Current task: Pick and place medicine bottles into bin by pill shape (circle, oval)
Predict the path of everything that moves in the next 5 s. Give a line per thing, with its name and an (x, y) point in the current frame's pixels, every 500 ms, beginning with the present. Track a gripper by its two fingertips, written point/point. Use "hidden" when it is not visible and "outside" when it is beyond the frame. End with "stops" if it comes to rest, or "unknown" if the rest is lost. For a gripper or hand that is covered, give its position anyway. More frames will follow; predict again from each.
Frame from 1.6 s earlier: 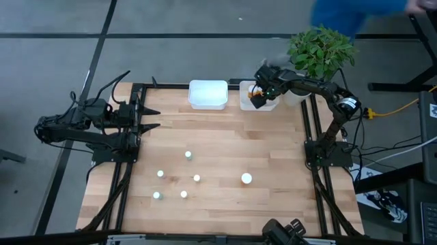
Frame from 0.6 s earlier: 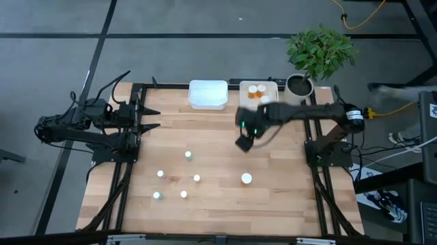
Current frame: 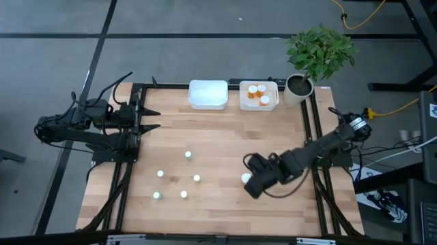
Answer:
robot's right gripper: (250, 180)/(257, 172) (251, 190)/(257, 180) (247, 188)/(256, 177) (245, 188)/(255, 178) (244, 187)/(255, 178) (242, 183)/(252, 173) (243, 183)/(251, 174) (243, 179)/(249, 172) (244, 137)/(249, 128) (253, 98)/(259, 91) (248, 100)/(254, 95)

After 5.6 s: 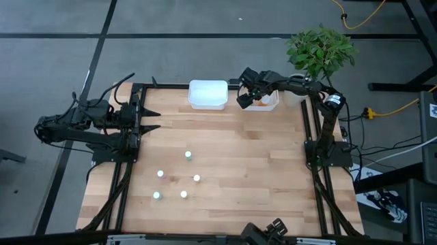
robot's left gripper: (162, 116)/(162, 126) (162, 116)/(162, 126) (162, 116)/(162, 126) (162, 116)/(162, 126) (162, 116)/(162, 126) (162, 115)/(162, 125) (162, 115)/(162, 125) (162, 115)/(162, 125) (162, 114)/(161, 124) (168, 112)/(169, 121) (184, 134)/(185, 143)
robot's right gripper: (248, 101)/(255, 96) (247, 99)/(256, 94) (241, 100)/(249, 95) (255, 125)/(260, 115) (265, 130)/(274, 121) (260, 146)/(259, 136) (269, 133)/(270, 123) (271, 131)/(274, 122) stops

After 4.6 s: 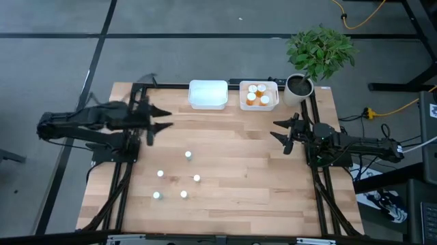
robot's left gripper: (174, 116)/(175, 125) (184, 137)/(185, 145) (183, 152)/(184, 160) (189, 151)/(191, 159) (189, 151)/(192, 158) (194, 146)/(196, 150) (205, 89)/(209, 92) (207, 87)/(210, 89) (202, 87)/(205, 89) stops

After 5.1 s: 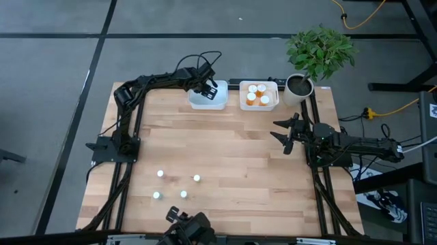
robot's left gripper: (201, 88)/(206, 91) (203, 83)/(208, 86) (205, 109)/(210, 113) (180, 141)/(184, 148) (157, 169)/(162, 175) (160, 175)/(165, 180) (158, 170)/(165, 177) (154, 172)/(161, 178) (156, 174)/(163, 180) stops

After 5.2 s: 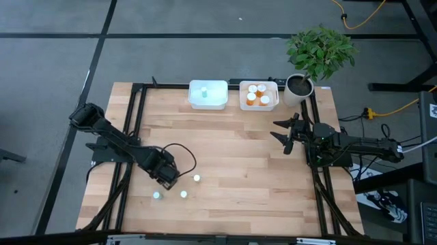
robot's left gripper: (159, 175)/(163, 178) (172, 161)/(175, 164) (187, 116)/(191, 117) (203, 93)/(206, 95) (199, 96)/(202, 97) stops

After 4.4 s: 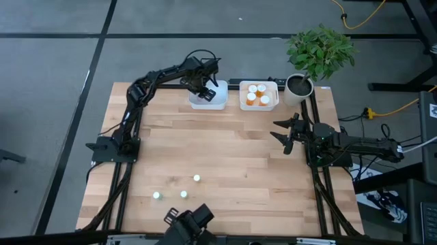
robot's left gripper: (196, 95)/(200, 97) (197, 95)/(201, 98) (197, 94)/(201, 97) (196, 94)/(202, 97) (198, 84)/(205, 88) (194, 110)/(200, 115) (182, 144)/(187, 152) (188, 170)/(193, 176) (184, 177)/(189, 184) (188, 179)/(192, 185) (193, 177)/(198, 183)

